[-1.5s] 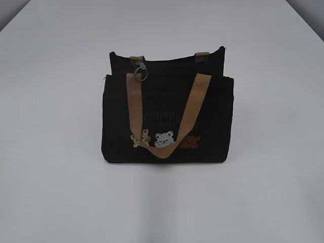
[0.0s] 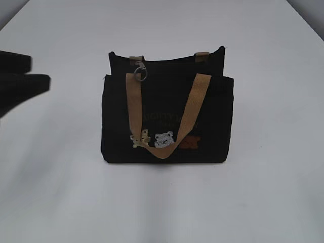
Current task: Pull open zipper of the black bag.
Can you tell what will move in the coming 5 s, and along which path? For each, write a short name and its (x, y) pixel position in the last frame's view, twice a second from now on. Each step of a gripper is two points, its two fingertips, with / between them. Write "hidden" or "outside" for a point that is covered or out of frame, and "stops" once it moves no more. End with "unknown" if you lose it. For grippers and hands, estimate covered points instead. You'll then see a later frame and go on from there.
robot's left gripper: (26, 60)/(42, 77) (102, 104)/(109, 123) (120, 107)/(121, 109) (120, 107)/(121, 109) (120, 107)/(121, 109) (120, 107)/(121, 109) (120, 106)/(121, 108) (115, 104)/(118, 109) (75, 110)/(89, 110) outside/(7, 140) outside
robot's right gripper: outside outside outside (171, 45)/(184, 49) (130, 59)/(144, 65) (131, 66)/(140, 70) (185, 62)/(185, 62) (201, 62)/(208, 65) (262, 66)/(287, 64) outside outside

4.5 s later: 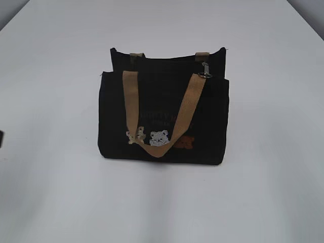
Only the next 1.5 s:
robot's left gripper: outside/(13, 138) outside stops

